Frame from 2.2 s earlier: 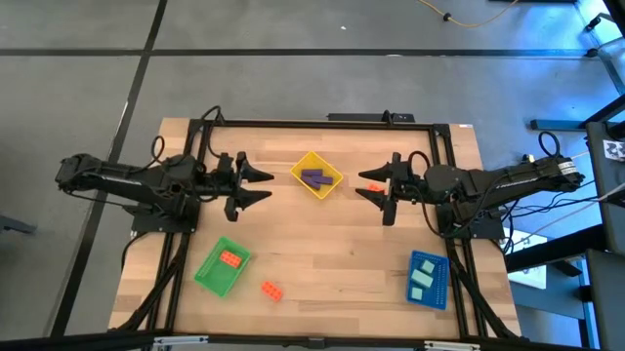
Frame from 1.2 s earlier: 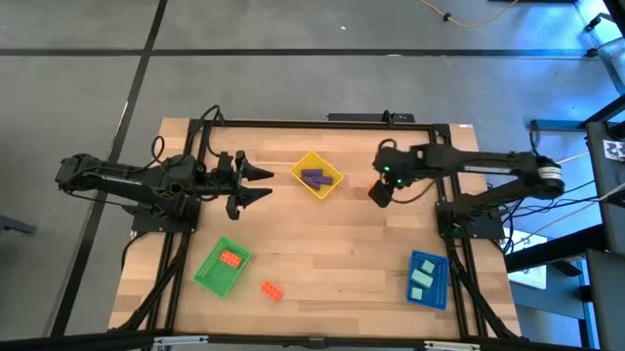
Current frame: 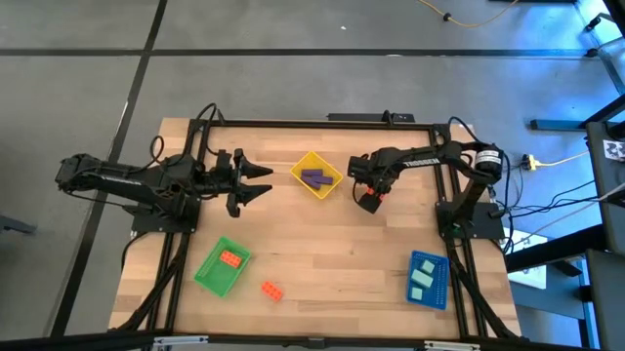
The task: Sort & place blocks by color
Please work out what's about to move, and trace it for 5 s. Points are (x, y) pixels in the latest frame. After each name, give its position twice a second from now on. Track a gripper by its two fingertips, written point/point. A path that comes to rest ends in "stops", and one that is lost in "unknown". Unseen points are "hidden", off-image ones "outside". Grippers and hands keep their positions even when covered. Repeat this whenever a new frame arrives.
orange toy brick: (377, 193) (377, 194) (387, 205) (357, 182) (356, 177) (334, 181) (323, 181) (326, 183) (327, 180) (325, 184) (325, 188)
robot's left gripper: (273, 172)/(272, 186) (273, 172)/(272, 186) (271, 170)/(270, 184) (271, 169)/(270, 183) (271, 168)/(270, 183) (299, 182)/(300, 196) (320, 184)/(322, 198) (314, 173)/(317, 189) (321, 175)/(323, 191) (326, 178)/(326, 194) (329, 181)/(329, 196)
robot's right gripper: (373, 204)/(383, 190) (377, 200)/(381, 194) (388, 213)/(393, 207) (354, 195)/(356, 189) (351, 186)/(353, 178) (332, 191)/(333, 184) (317, 195)/(319, 187) (325, 190)/(326, 181) (323, 190)/(325, 182) (322, 196)/(323, 187) (323, 201)/(323, 192)

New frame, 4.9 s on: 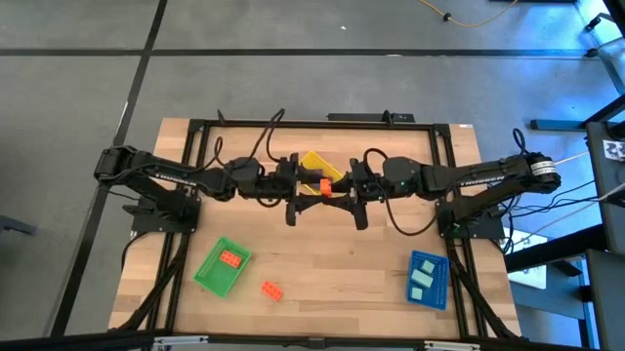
orange toy brick: (325, 188) (325, 187) (325, 190) (303, 188) (281, 186) (261, 192) (253, 228) (246, 265) (230, 266) hidden hidden
robot's left gripper: (328, 181)/(328, 197) (329, 183)/(329, 192) (328, 184)/(328, 192) (301, 177)/(301, 185) (265, 175)/(266, 183) (264, 176)/(264, 184) (265, 180)/(264, 188) (256, 251)/(255, 259) (228, 264)/(226, 273) (229, 271)/(226, 278) (230, 270)/(225, 278)
robot's right gripper: (323, 201)/(323, 192) (323, 201)/(323, 192) (325, 207)/(325, 189) (351, 204)/(353, 183) (363, 192)/(366, 173) (367, 187)/(365, 168) stops

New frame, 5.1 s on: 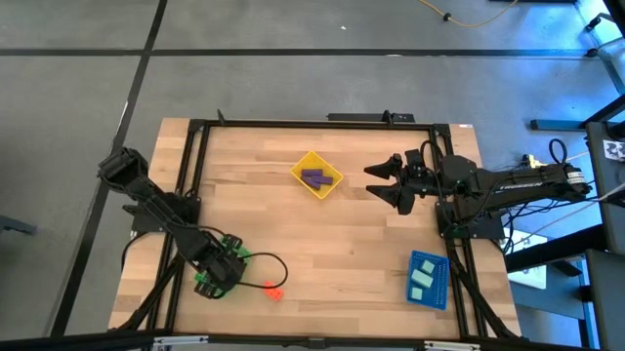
robot's left gripper: (231, 268)/(225, 278) (226, 268)/(220, 280) (244, 224)/(243, 237) (278, 161)/(278, 175) (302, 175)/(300, 190) (300, 175)/(299, 189) (302, 233)/(298, 249) (283, 280)/(276, 294) (279, 285)/(270, 297) (273, 283)/(265, 294) (273, 282)/(265, 293)

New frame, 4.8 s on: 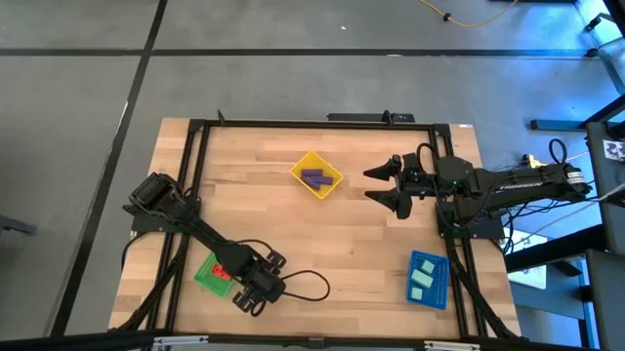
orange toy brick: hidden hidden (279, 263) (285, 173) (280, 168) (280, 168) (280, 172) (281, 187) (259, 220) (218, 262) hidden
robot's left gripper: (273, 283)/(265, 294) (273, 284)/(268, 291) (275, 260)/(271, 268) (283, 173)/(284, 183) (282, 169)/(282, 176) (281, 168)/(281, 176) (281, 174)/(281, 181) (281, 174)/(281, 181) (262, 221)/(260, 230) (216, 260)/(212, 269) (217, 273)/(212, 282)

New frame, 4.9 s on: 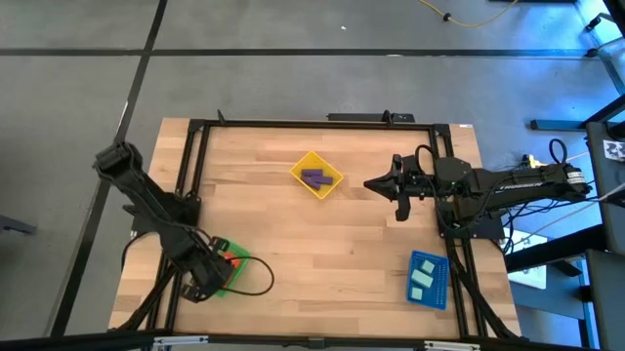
robot's left gripper: (216, 274)/(212, 282) (216, 273)/(210, 284) (231, 271)/(225, 283) (269, 165)/(269, 175) (272, 160)/(272, 160) (268, 160)/(268, 160) (249, 166)/(249, 166) (233, 170)/(233, 170) (242, 183)/(242, 183) (246, 191)/(246, 191) (246, 191)/(246, 191)
robot's right gripper: (364, 184)/(364, 184) (364, 185)/(364, 185) (364, 184)/(364, 184) (364, 186)/(364, 186) (364, 186)/(364, 185) (364, 186)/(364, 185) (364, 186)/(364, 186) (364, 187)/(364, 187) (364, 186)/(364, 186) (368, 187)/(368, 187) (389, 181)/(389, 181)

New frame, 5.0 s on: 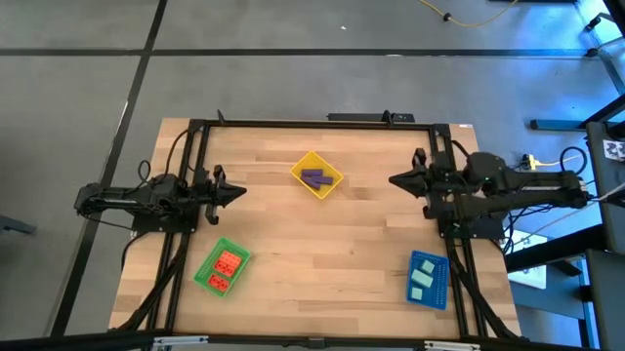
robot's right gripper: (389, 181)/(389, 181) (400, 186)/(400, 186) (400, 195)/(400, 195) (392, 202)/(392, 201) (392, 207)/(391, 206) stops

